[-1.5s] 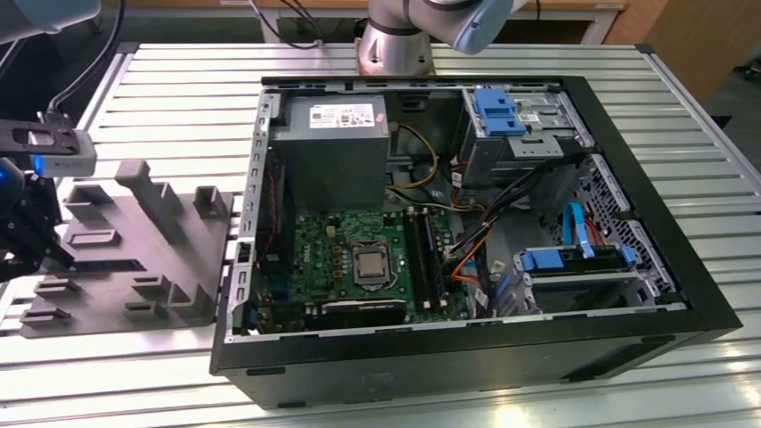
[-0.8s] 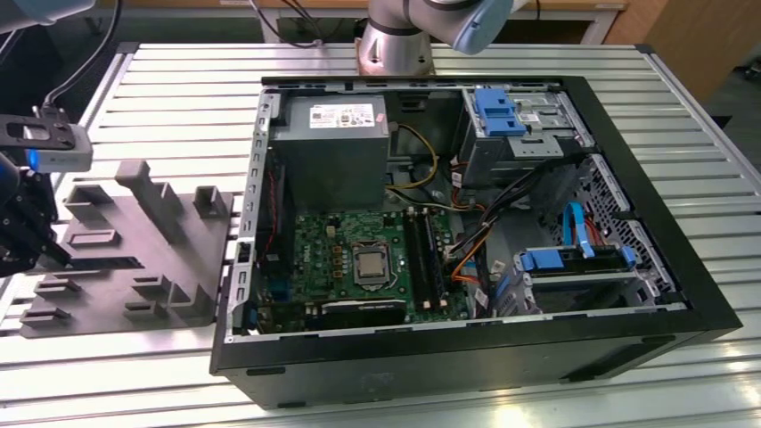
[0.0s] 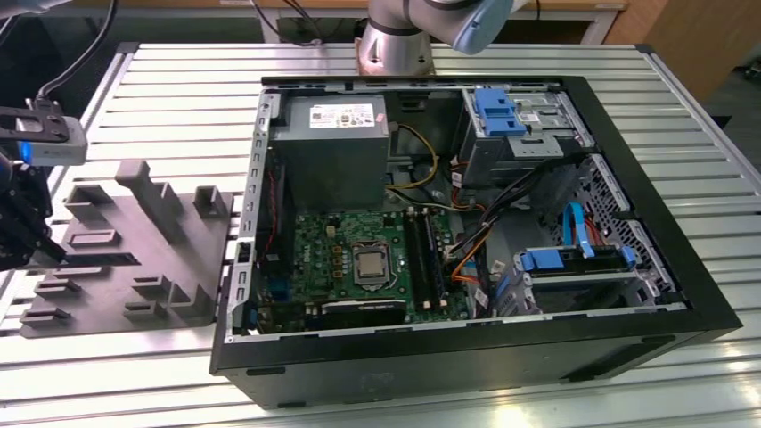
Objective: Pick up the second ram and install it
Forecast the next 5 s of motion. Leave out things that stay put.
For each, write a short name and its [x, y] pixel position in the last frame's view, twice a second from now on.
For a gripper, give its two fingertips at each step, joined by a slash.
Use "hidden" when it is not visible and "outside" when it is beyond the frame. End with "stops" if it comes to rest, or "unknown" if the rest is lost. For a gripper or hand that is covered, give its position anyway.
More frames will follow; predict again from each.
RAM stick: [67, 260] [66, 258] [65, 256] [64, 254] [64, 253] [63, 251] [63, 249] [62, 248] stops
gripper: [50, 258]/[50, 259] [47, 255]/[47, 257] [45, 253]/[44, 255] [42, 251]/[41, 253] [40, 250]/[39, 251] [38, 248]/[37, 249] [35, 246]/[34, 248] [33, 244]/[32, 246] [31, 243]/[30, 244] stops

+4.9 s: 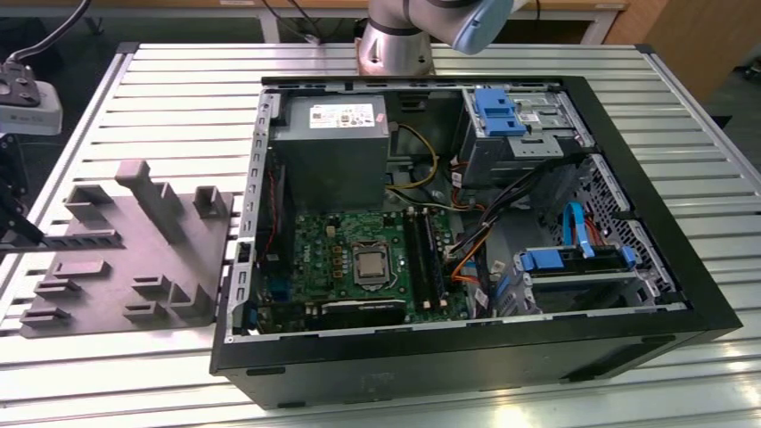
gripper: [27, 240]/[26, 241] [25, 238]/[24, 240] [23, 236]/[22, 238] [21, 235]/[20, 236] [19, 233]/[18, 235] [17, 232]/[16, 233] [15, 231]/[14, 232] stops

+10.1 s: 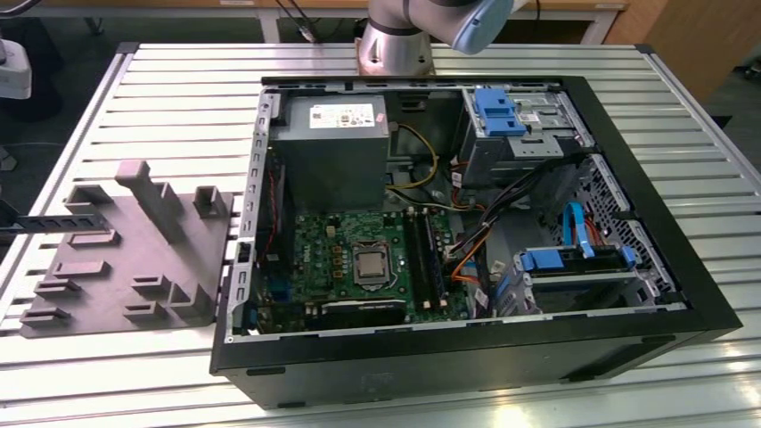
RAM stick: [50, 224] [49, 222] [49, 221] [48, 219] [48, 218] [47, 216] [46, 215] stops
gripper: [0, 220]/outside outside outside outside outside outside outside outside outside stops

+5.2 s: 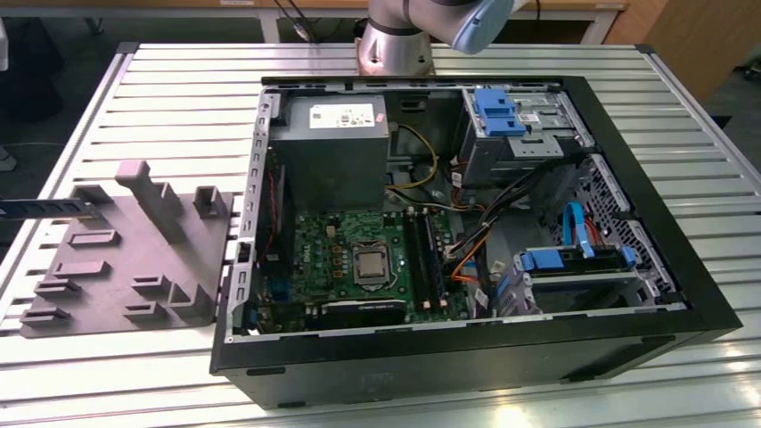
RAM stick: [43, 209] [42, 208] [42, 207] [42, 206] [41, 204] [40, 203] [40, 202] [39, 199] [38, 197] stops

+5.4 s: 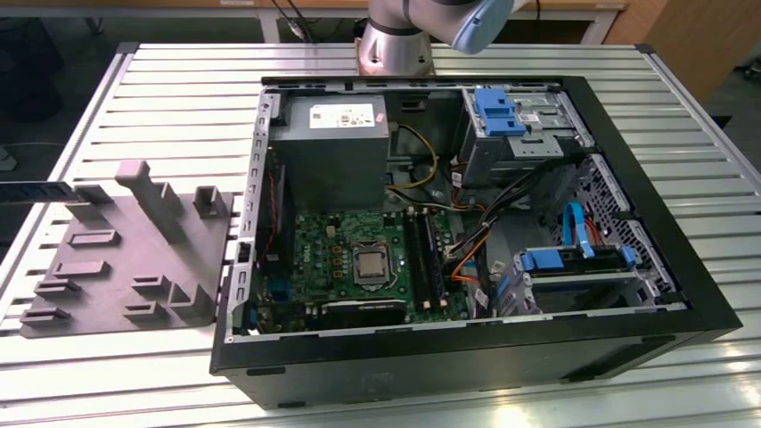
RAM stick: [37, 191] [36, 191] [35, 189] [34, 188] [34, 187] [33, 186] [33, 185] [32, 184] [32, 182] stops

